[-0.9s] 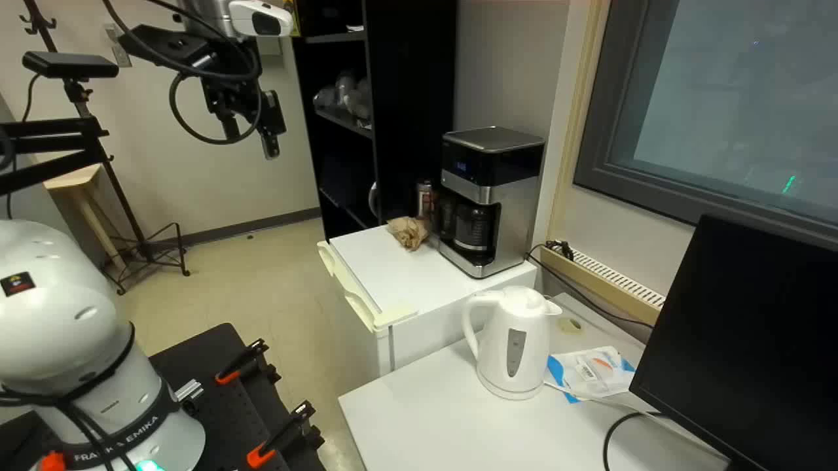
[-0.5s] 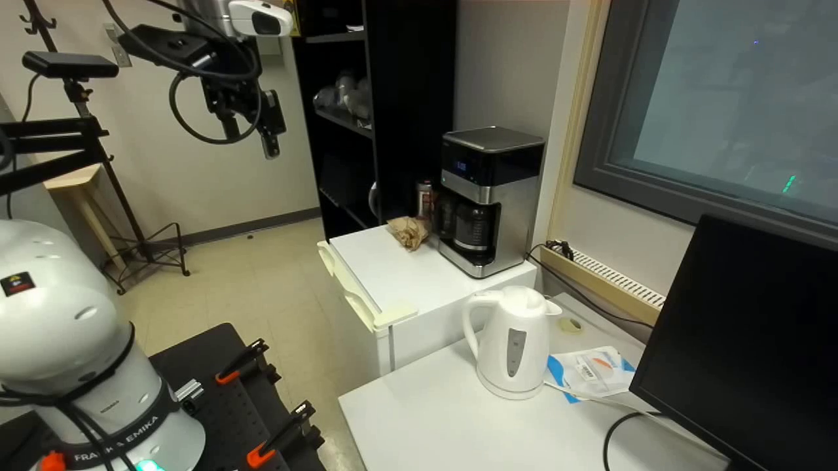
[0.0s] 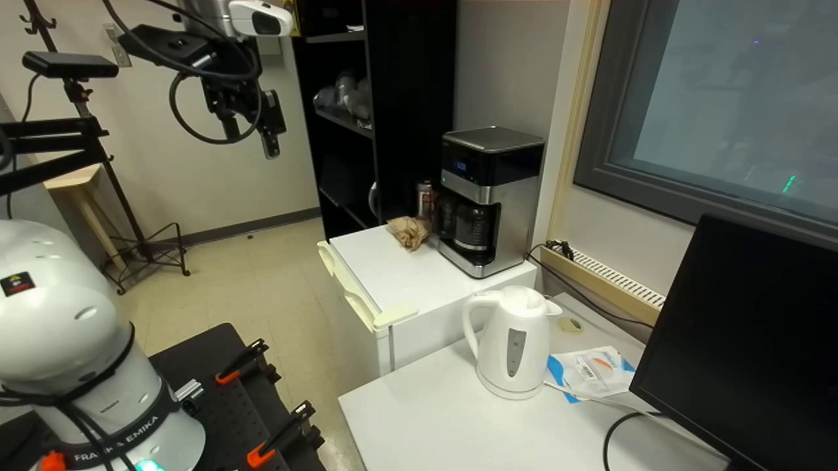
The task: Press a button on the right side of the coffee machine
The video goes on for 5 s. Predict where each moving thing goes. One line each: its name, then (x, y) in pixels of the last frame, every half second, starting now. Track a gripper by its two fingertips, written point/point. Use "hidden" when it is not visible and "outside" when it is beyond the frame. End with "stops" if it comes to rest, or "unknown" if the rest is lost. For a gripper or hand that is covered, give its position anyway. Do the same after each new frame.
gripper: (275, 158)/(240, 144) (307, 177)/(273, 166) (348, 196)/(317, 193) (385, 198)/(373, 201) (409, 194)/(408, 195) (432, 193)/(431, 194) (446, 188)/(445, 189) (453, 188)/(452, 189) (461, 190)/(460, 191) (466, 190)/(465, 190) (469, 188)/(468, 188)

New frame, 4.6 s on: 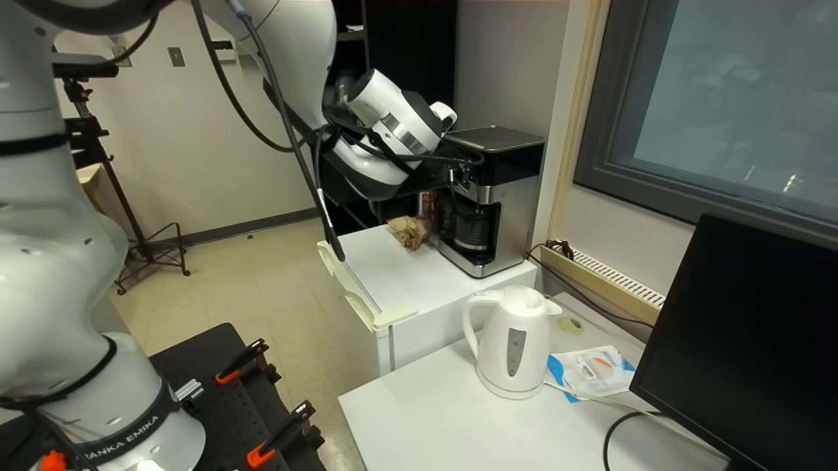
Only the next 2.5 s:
gripper: (466, 189)/(465, 190) (469, 188)/(468, 188) (467, 188)/(466, 188) (448, 189)/(448, 189) (422, 187)/(422, 187) (405, 187)/(404, 188)

